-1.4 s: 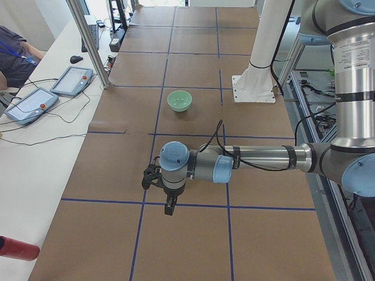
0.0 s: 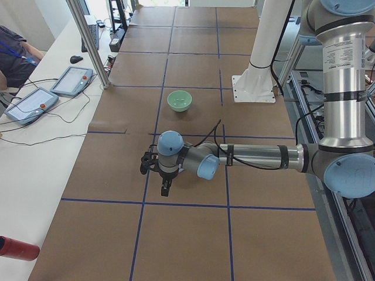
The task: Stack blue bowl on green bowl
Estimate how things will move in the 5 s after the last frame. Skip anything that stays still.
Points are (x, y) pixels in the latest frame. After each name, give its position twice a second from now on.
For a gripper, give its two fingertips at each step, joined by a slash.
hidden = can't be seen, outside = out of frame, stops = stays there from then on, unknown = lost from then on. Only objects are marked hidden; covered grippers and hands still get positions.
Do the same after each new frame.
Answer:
blue bowl: (172, 166) (172, 166) (172, 160) (171, 153) (171, 146) (163, 111) (169, 101) (176, 96) (178, 97) stops
black robot gripper: (164, 196)/(167, 188) (169, 185)/(171, 176) (170, 176)/(171, 169) (171, 168)/(171, 162) (171, 159)/(172, 156) (168, 120)/(169, 117) (175, 109)/(175, 106) (183, 102)/(182, 100) (182, 103)/(183, 99) (180, 105)/(181, 100) (177, 129)/(179, 123)

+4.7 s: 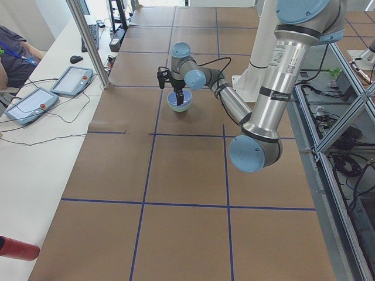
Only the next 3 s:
black robot gripper: (179, 105)/(181, 100) (176, 146)/(178, 140) (173, 187)/(175, 180) (170, 222)/(173, 214) (171, 220)/(173, 212) stops

